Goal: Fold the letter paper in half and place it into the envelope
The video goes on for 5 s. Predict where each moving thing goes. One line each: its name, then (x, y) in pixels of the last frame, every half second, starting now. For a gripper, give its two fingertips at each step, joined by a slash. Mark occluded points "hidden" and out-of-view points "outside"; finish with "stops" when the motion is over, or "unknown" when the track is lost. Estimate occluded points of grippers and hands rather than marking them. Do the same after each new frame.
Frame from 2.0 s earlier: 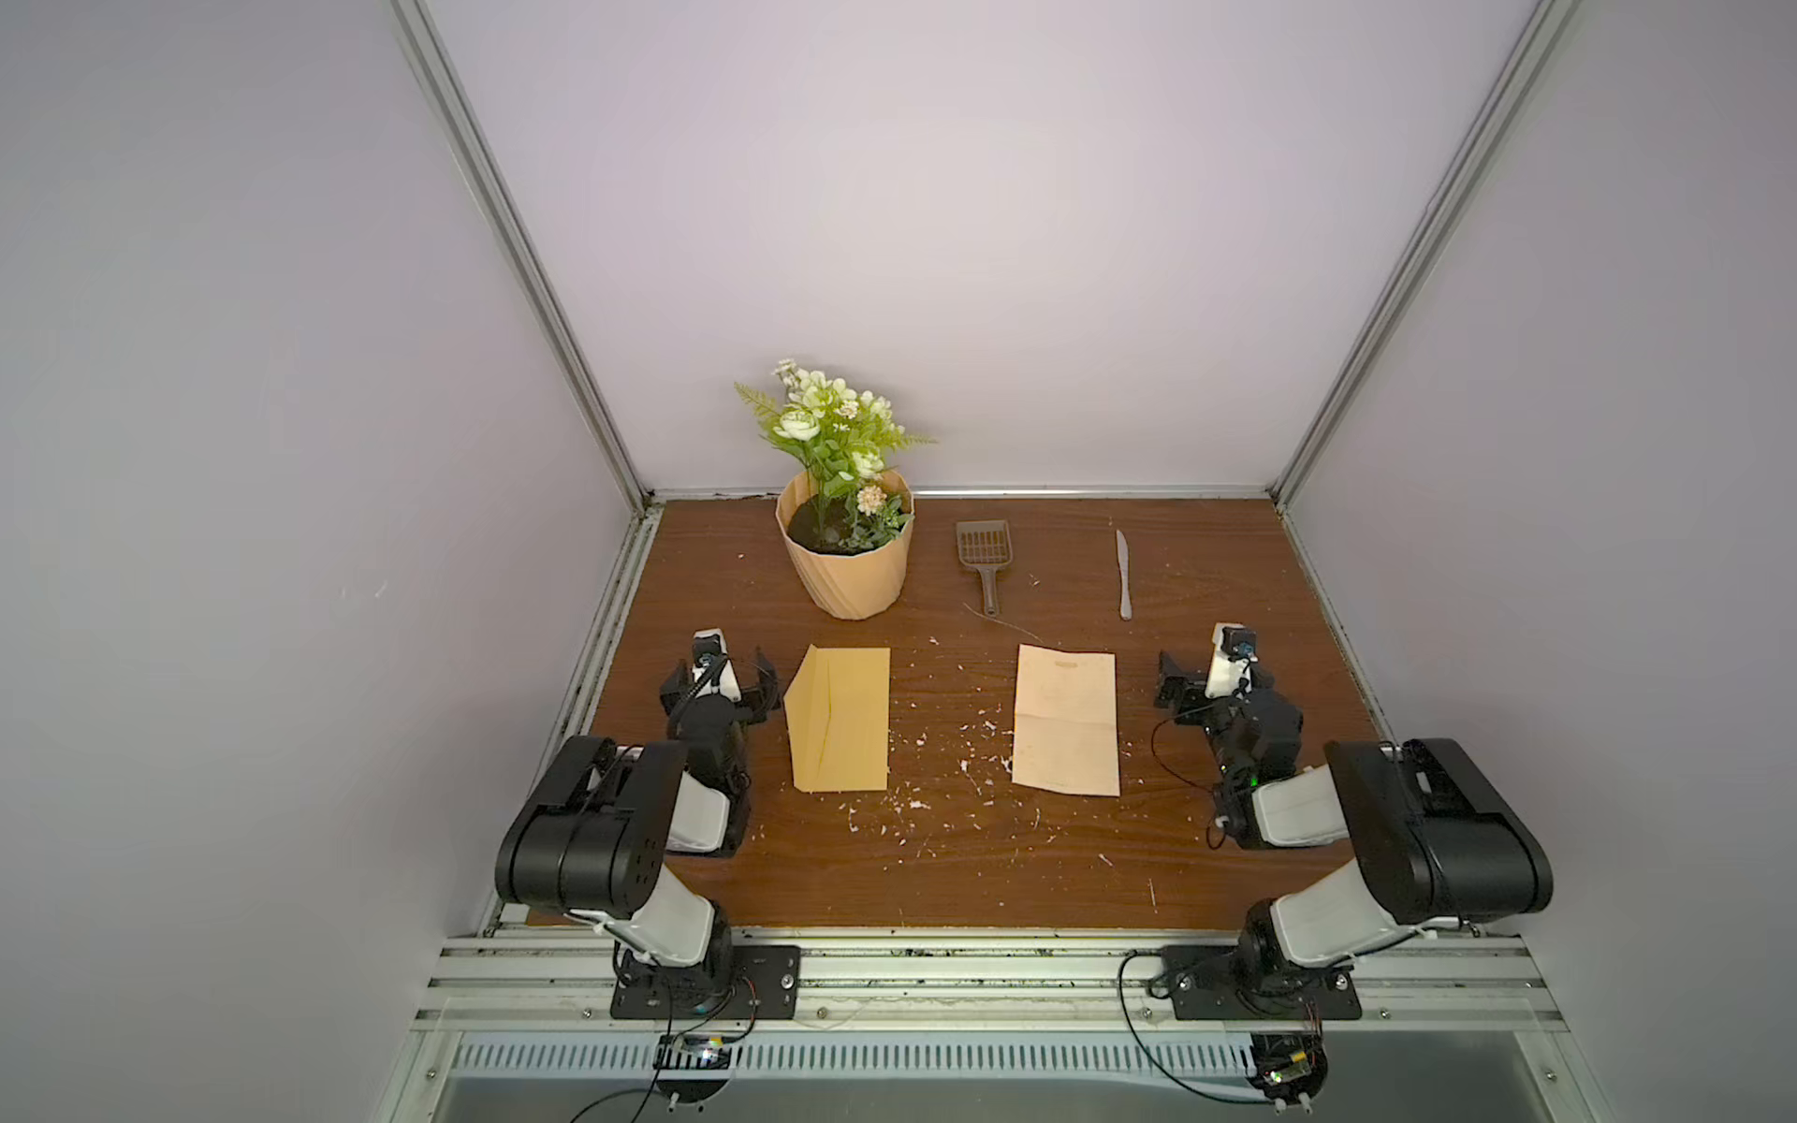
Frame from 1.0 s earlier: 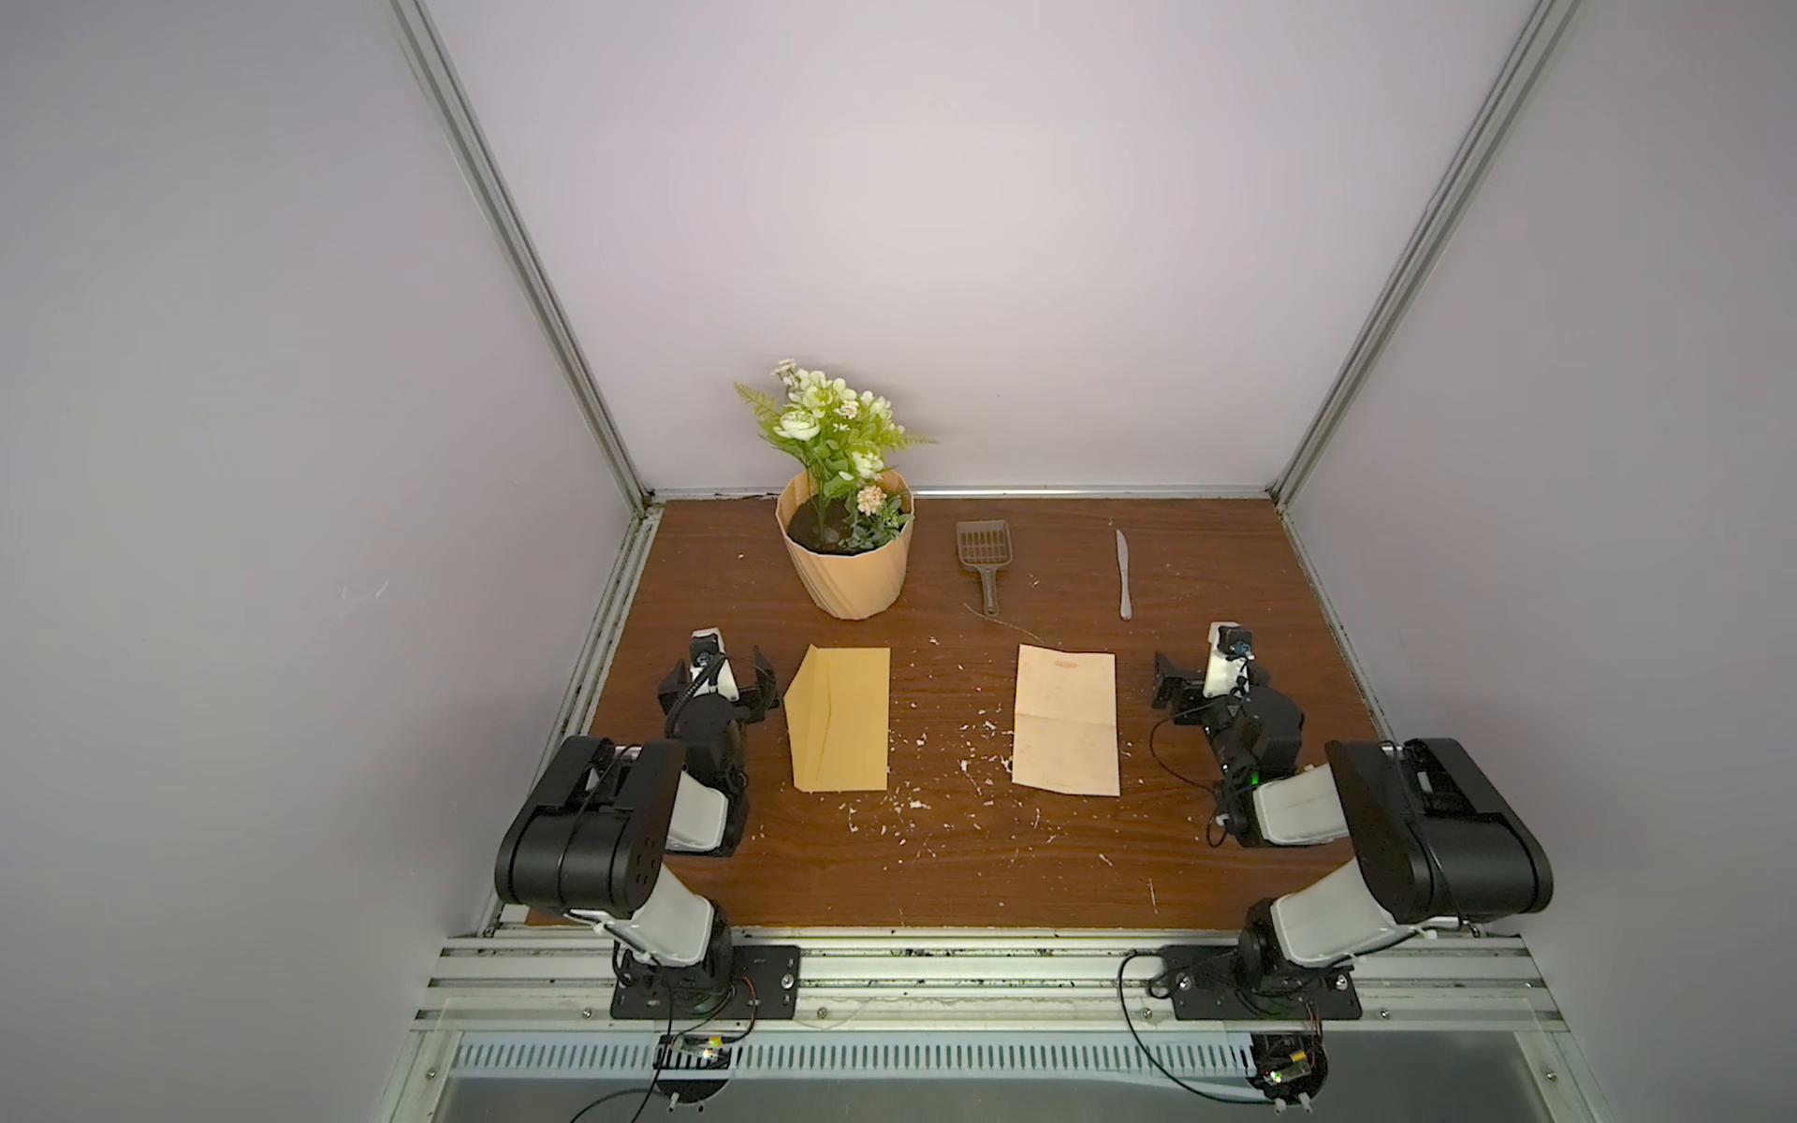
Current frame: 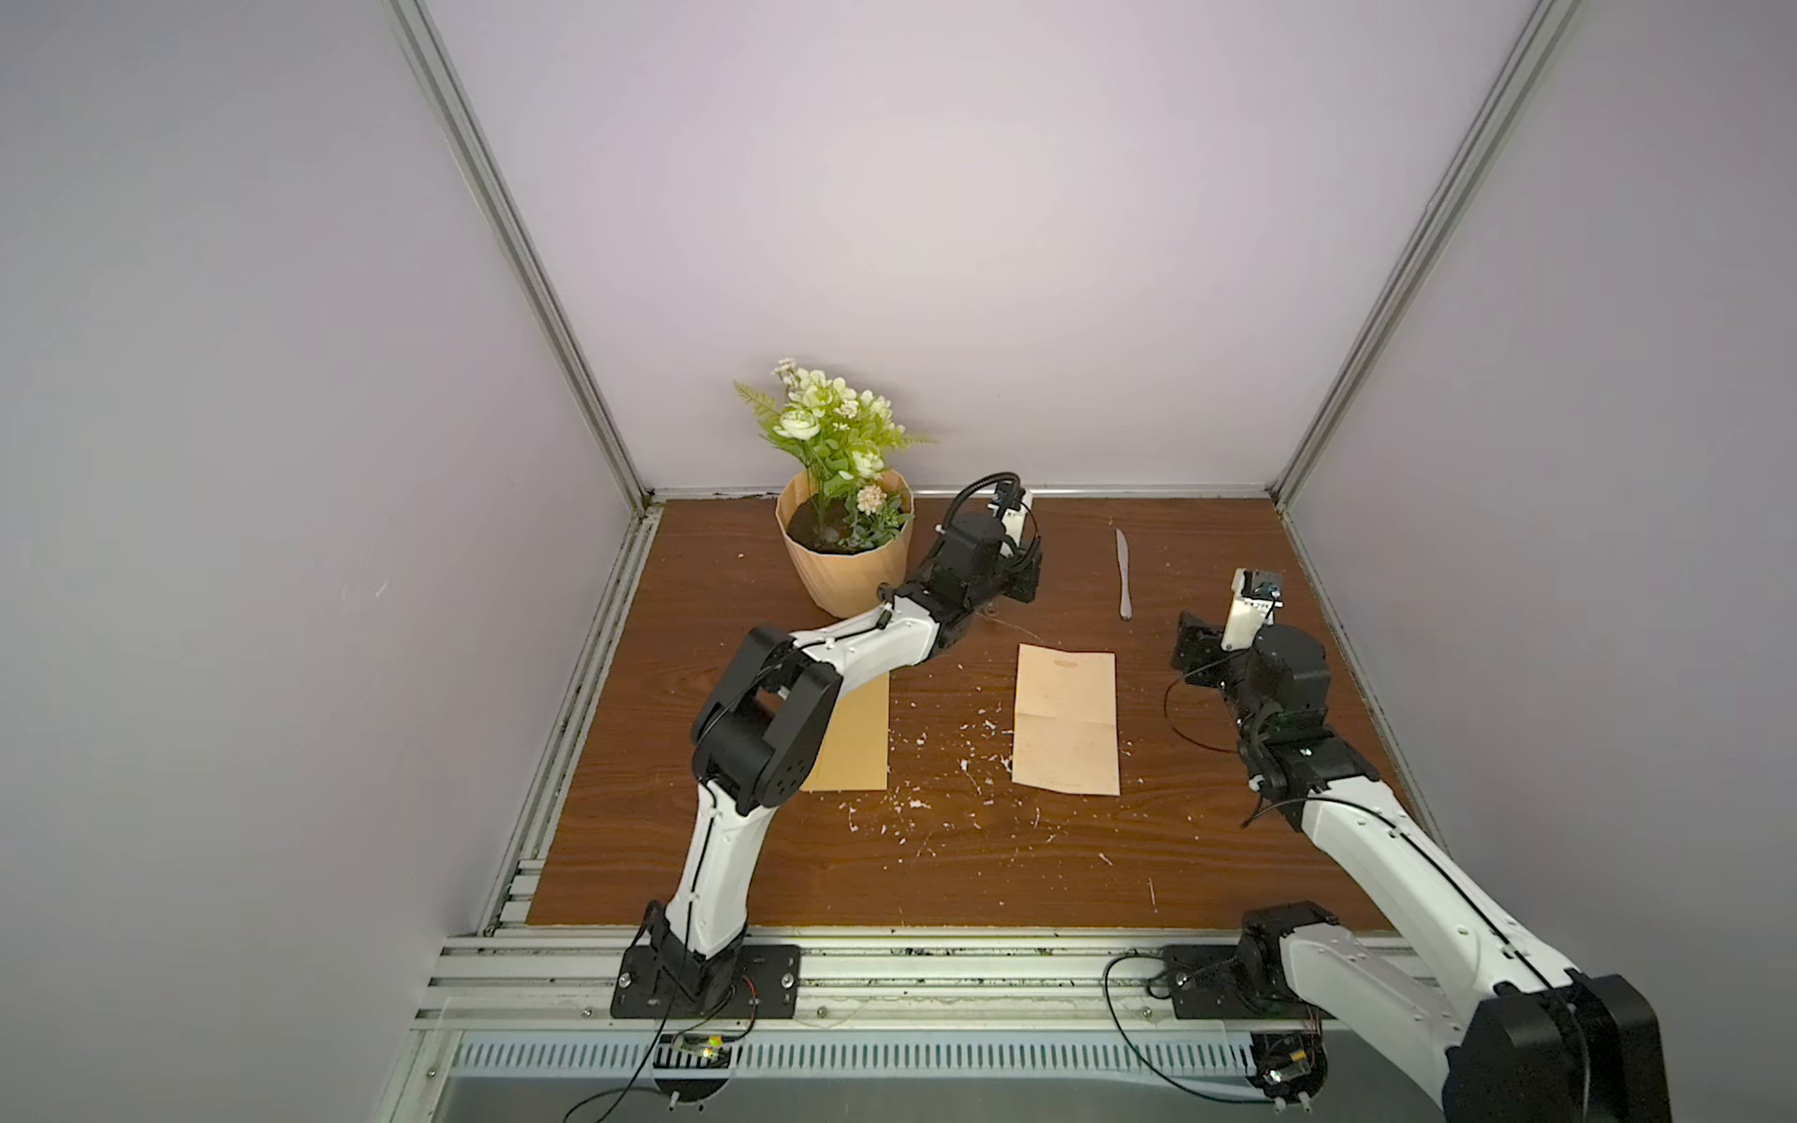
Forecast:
robot's left gripper: (1036, 545)/(1036, 545) (1071, 621)/(1071, 621) (1053, 667)/(1053, 667) (1052, 670)/(1052, 670) (1052, 671)/(1052, 671) (1050, 673)/(1050, 673) (1050, 674)/(1050, 674) (1051, 678)/(1051, 678) (1052, 680)/(1052, 680) (1047, 680)/(1054, 685) (1045, 670)/(1045, 670)
robot's right gripper: (1184, 614)/(1242, 618) (1181, 641)/(1251, 639) (1172, 655)/(1237, 650) (1134, 684)/(1202, 652) (1102, 785)/(1114, 720) (1097, 789)/(1102, 726) (1103, 795)/(1106, 732) (1103, 788)/(1106, 726) (1092, 772)/(1092, 729) (1088, 758)/(1088, 758) (1073, 759)/(1073, 759)

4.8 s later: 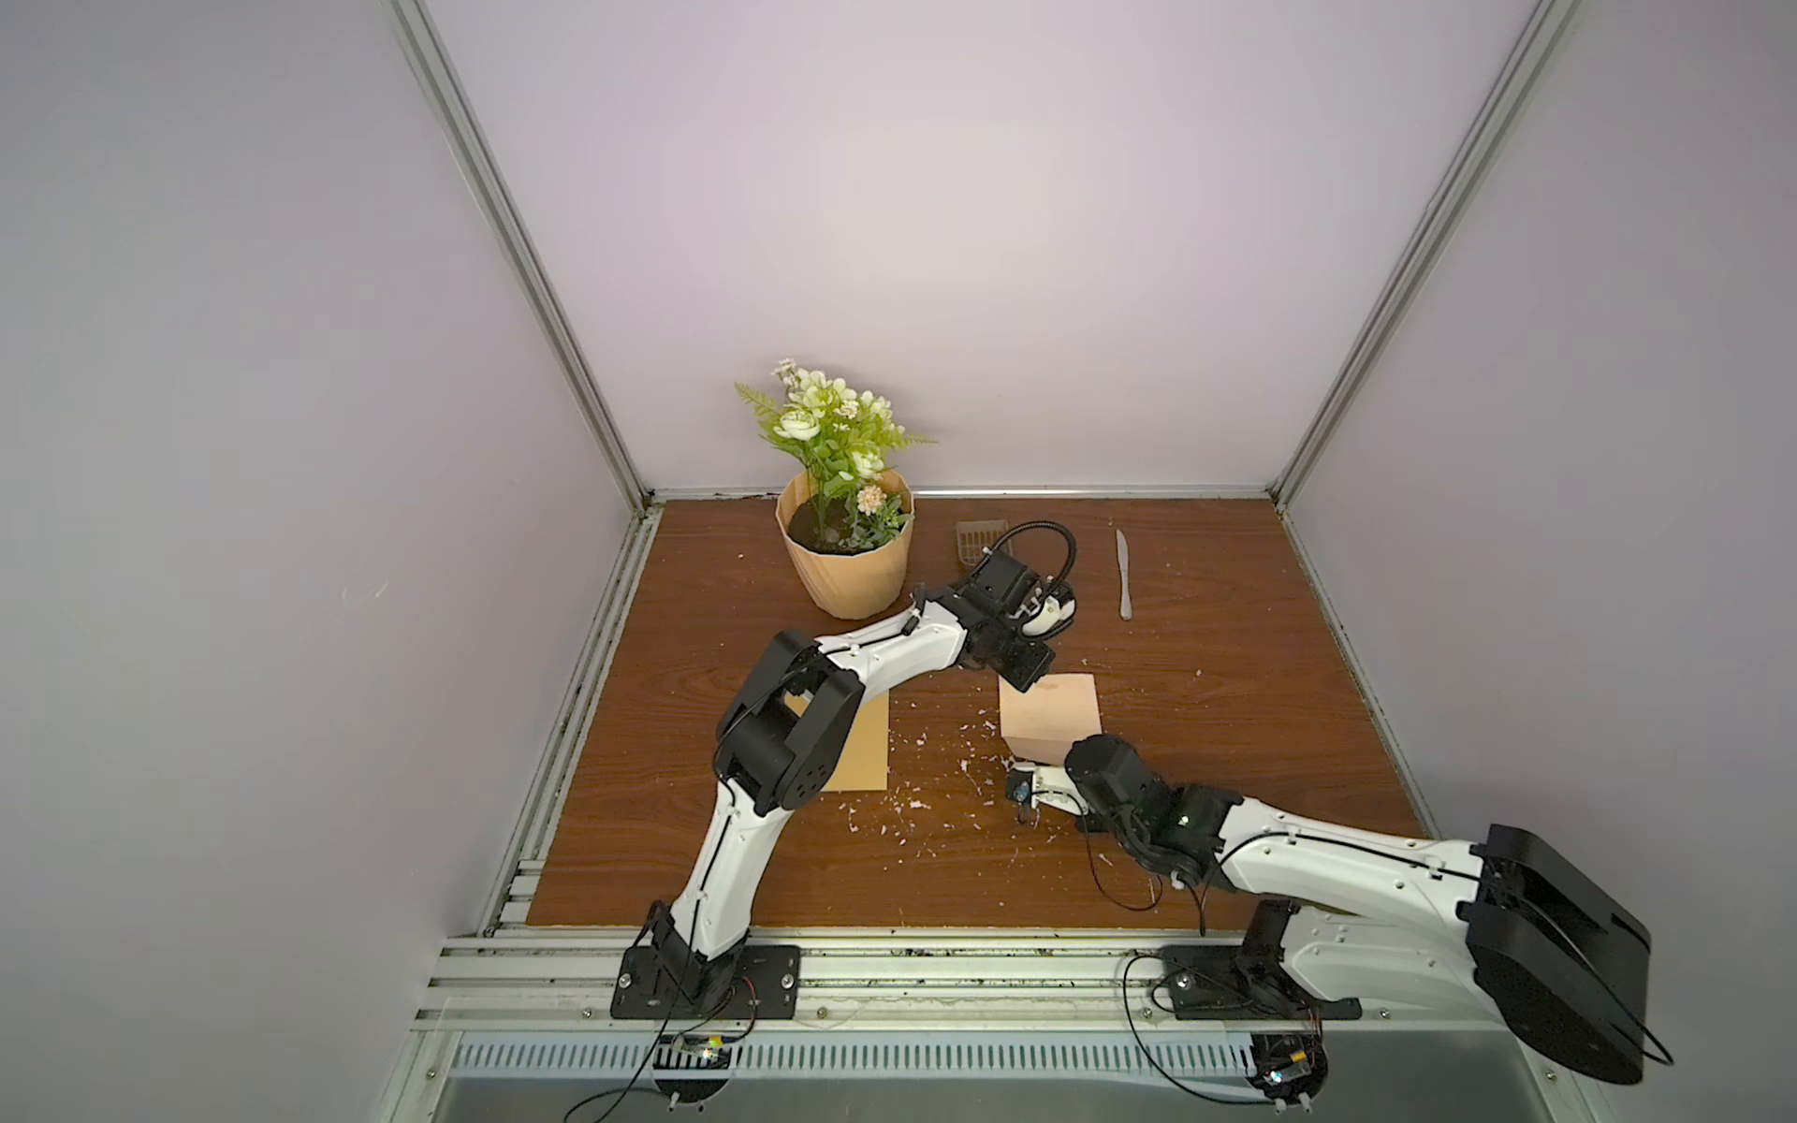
cream letter paper: (1050, 724) (1038, 737) (1025, 757) (1010, 773) (1008, 777) (1008, 790) (1010, 786) (1005, 756) stops
robot's left gripper: (1046, 669)/(1049, 671) (1011, 736)/(1011, 736) (1006, 745)/(1006, 745) (1007, 738)/(1007, 738) (1001, 713)/(1001, 713) (981, 683)/(981, 683) (974, 686)/(974, 686) (969, 724)/(969, 724) (972, 748)/(972, 748) stops
robot's right gripper: (1077, 755)/(1077, 755) (1065, 767)/(1065, 767) (1047, 783)/(1047, 783) (1026, 816)/(1026, 816) (1015, 818)/(1015, 818) (1014, 793)/(1014, 793) (1025, 784)/(1025, 784) (1019, 762)/(1019, 762) stops

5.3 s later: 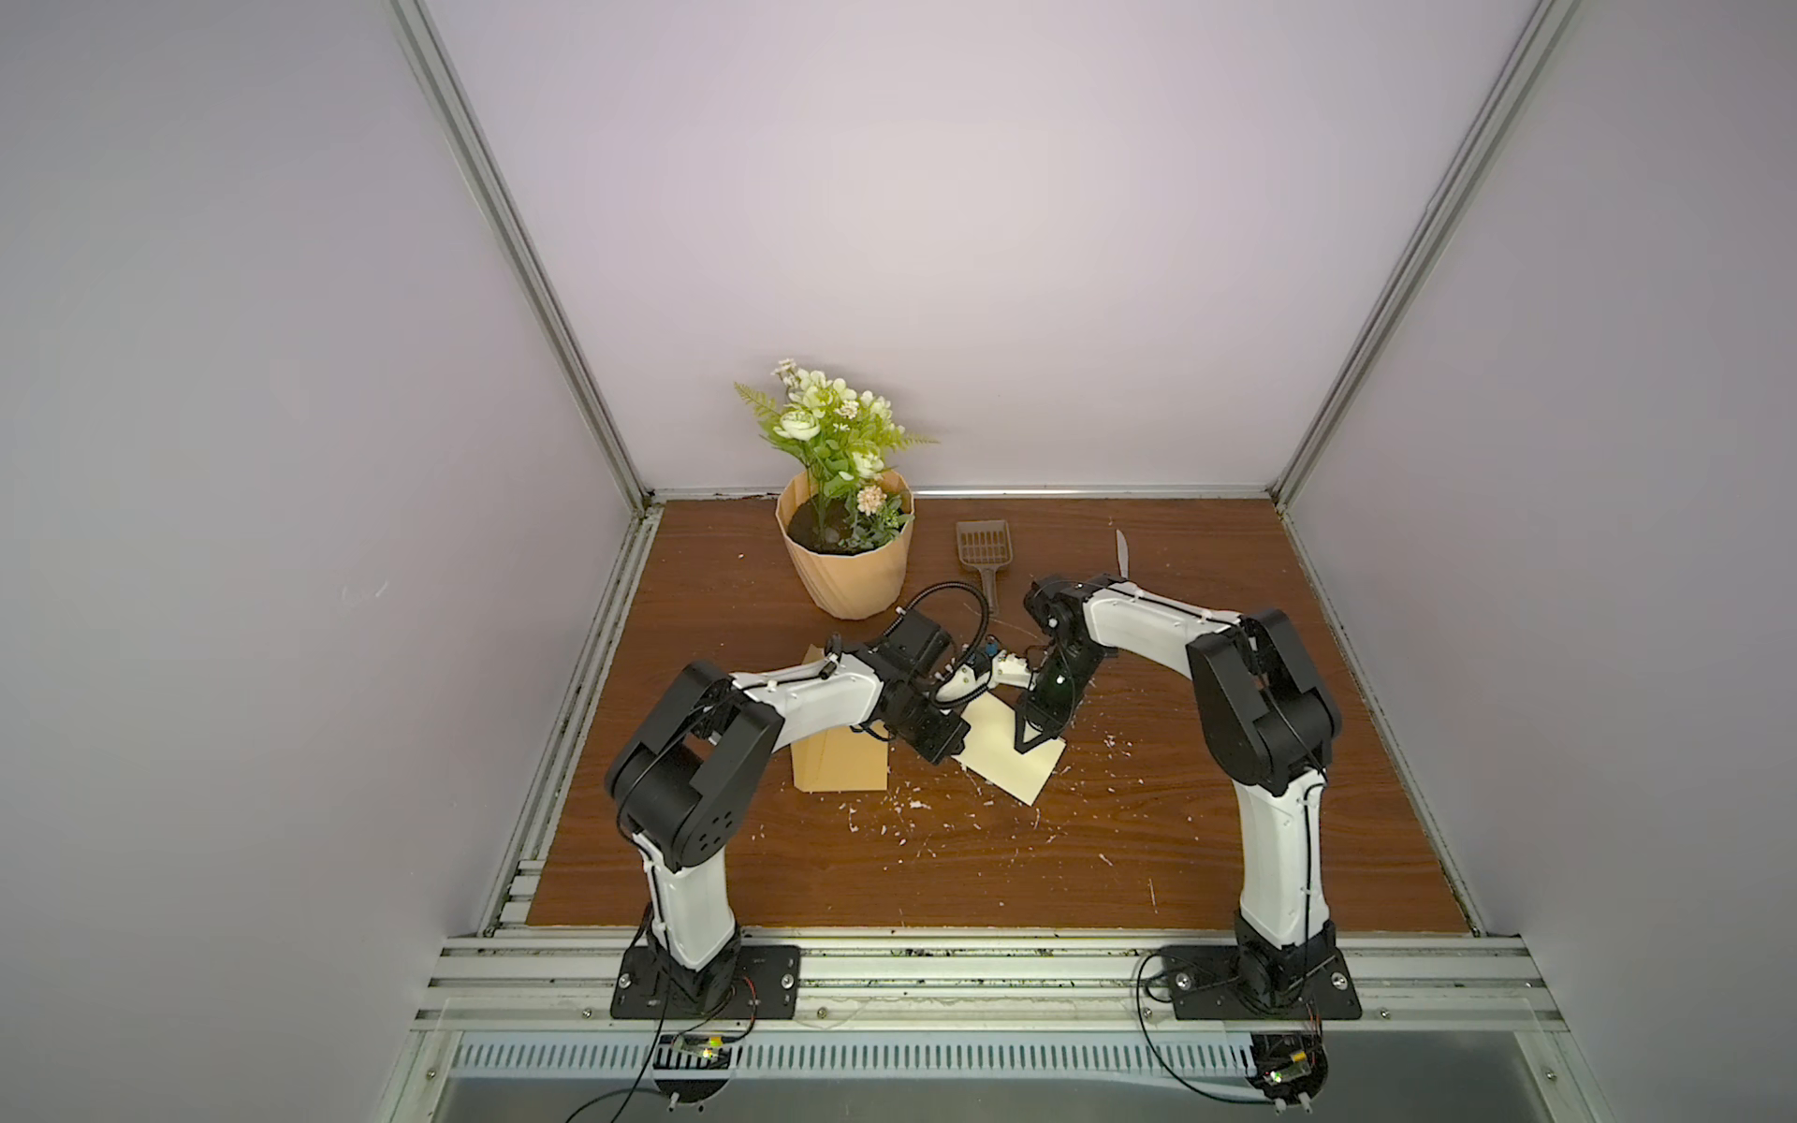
robot's right gripper: (1018, 748)/(1018, 748) (1018, 750)/(1021, 745) (1014, 750)/(1030, 738) (1047, 714)/(1061, 700) (1082, 624)/(1082, 624) (998, 731)/(998, 731) (968, 751)/(968, 751) (966, 758)/(966, 758) (973, 759)/(973, 759) (1003, 781)/(1003, 781) (1024, 794)/(1024, 794)

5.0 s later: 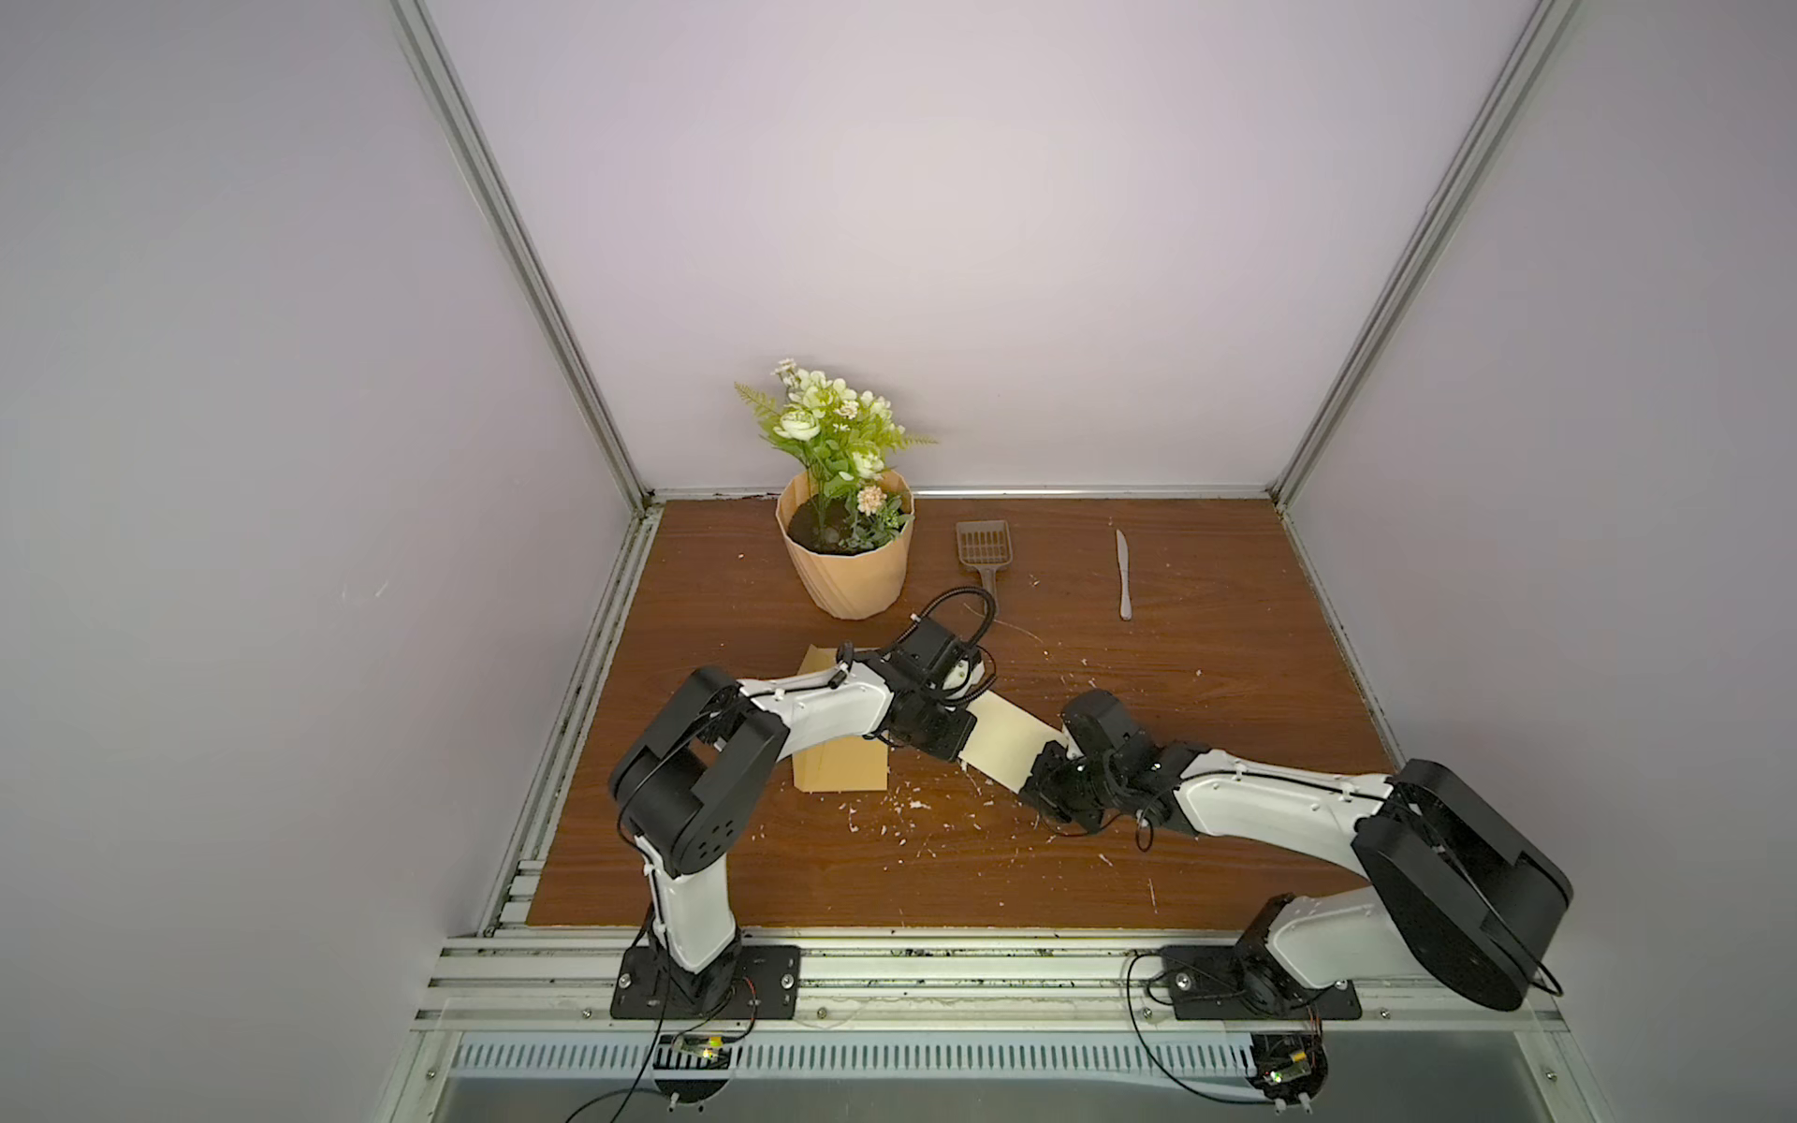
robot's left gripper: (961, 747)/(961, 747) (962, 745)/(962, 745) (984, 711)/(984, 711) (1026, 687)/(1026, 687) (1020, 700)/(1020, 700) (992, 727)/(992, 727) (983, 706)/(983, 706) (976, 743)/(976, 743) (971, 762)/(971, 762) stops
robot's right gripper: (1024, 794)/(1024, 794) (1035, 797)/(1035, 797) (1038, 785)/(1038, 785) (1052, 758)/(1052, 758) (1058, 766)/(1058, 766) (1059, 733)/(1059, 733) (1054, 716)/(1096, 738) (1043, 773)/(1071, 795) (1035, 766)/(1060, 786) (1027, 762)/(1048, 779) (1025, 765)/(1041, 780)

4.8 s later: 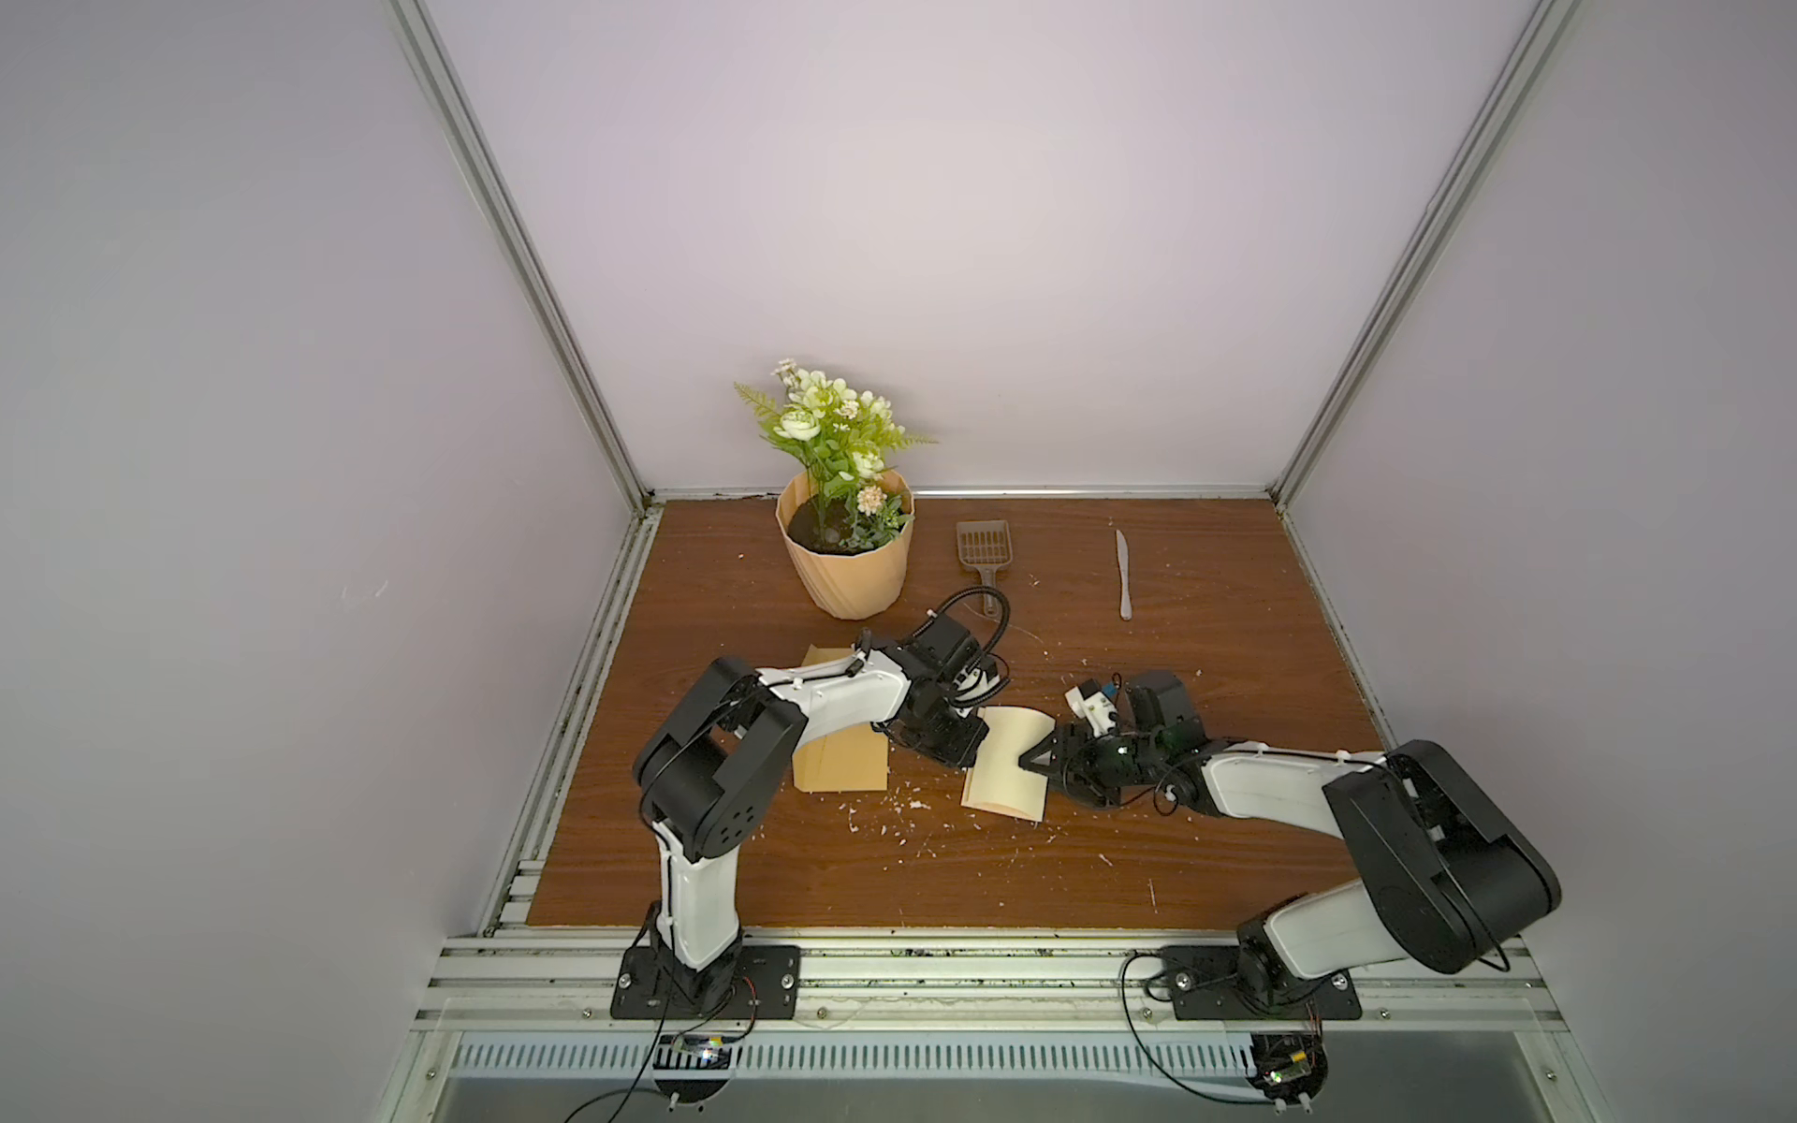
cream letter paper: (1011, 764) (1013, 756) (1007, 733) (1010, 709) (1019, 691) (1022, 687) (1023, 690) (1027, 686) (1037, 651) (1047, 615) (991, 671)
brown envelope: (840, 719) (840, 719) (840, 719) (840, 719) (840, 719) (840, 719) (838, 716) (848, 714) (906, 721) (963, 727) (977, 744)
robot's left gripper: (976, 761)/(976, 761) (977, 761)/(977, 761) (970, 746)/(989, 754) (903, 629)/(936, 634) (790, 684)/(824, 677) (782, 715)/(814, 707) (791, 718)/(812, 713) (805, 693)/(805, 693) (871, 647)/(871, 647) (953, 706)/(953, 706) (963, 714)/(963, 714)
robot's right gripper: (1024, 765)/(1045, 782) (1028, 772)/(1033, 776) (1029, 765)/(1029, 765) (1024, 707)/(1024, 707) (1035, 684)/(1035, 684) (1038, 686)/(1038, 686) (1038, 688)/(1038, 688) (1041, 692)/(1041, 692) (1058, 631)/(1058, 631) (1075, 626)/(1075, 626) (1014, 696)/(1014, 696)

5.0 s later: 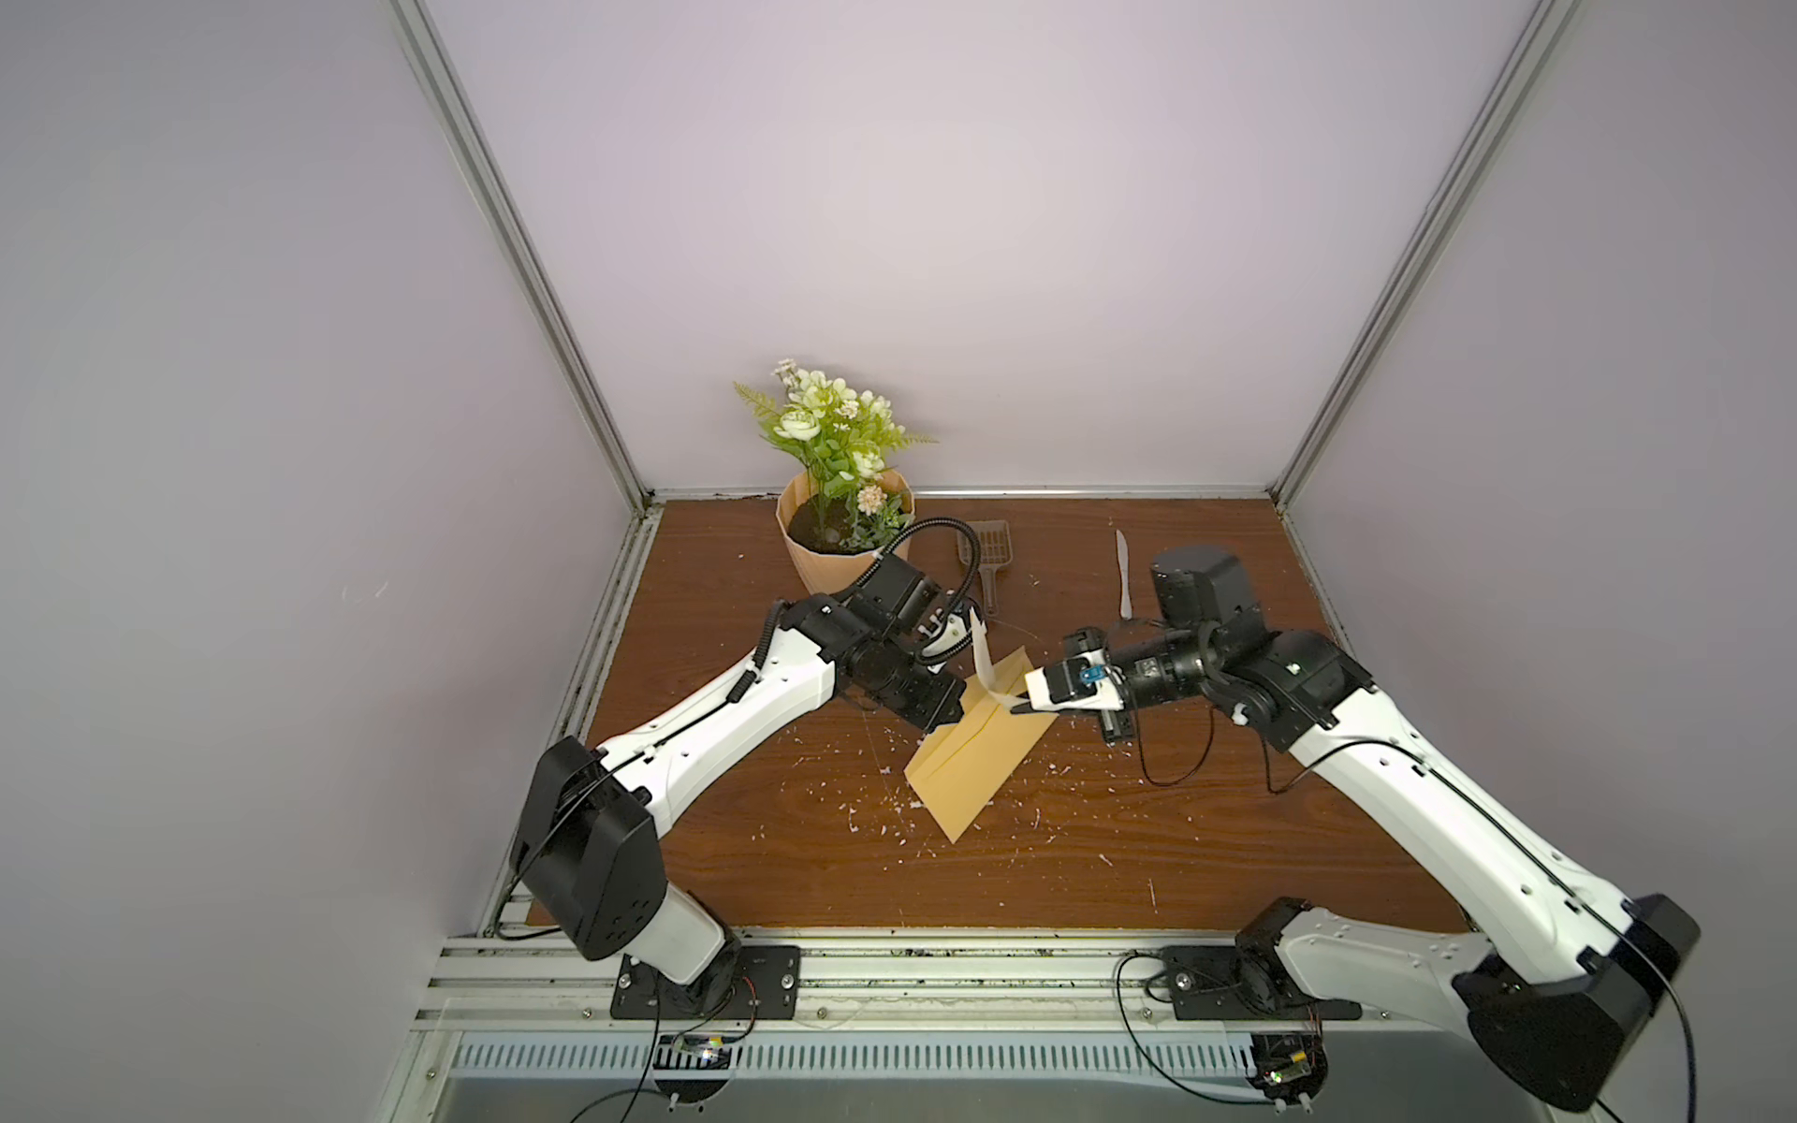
cream letter paper: (991, 671) (983, 778) (971, 769) (946, 756) (945, 758) (952, 758) (959, 758) stops
brown envelope: (977, 744) (963, 764) (965, 756) (960, 763) stops
robot's right gripper: (1014, 696)/(1014, 696) (1014, 754)/(1014, 754) (987, 754)/(987, 754) (965, 737)/(965, 737) (959, 729)/(959, 729) (966, 737)/(966, 737) (977, 715)/(977, 715) (980, 712)/(980, 712) (976, 729)/(976, 729) stops

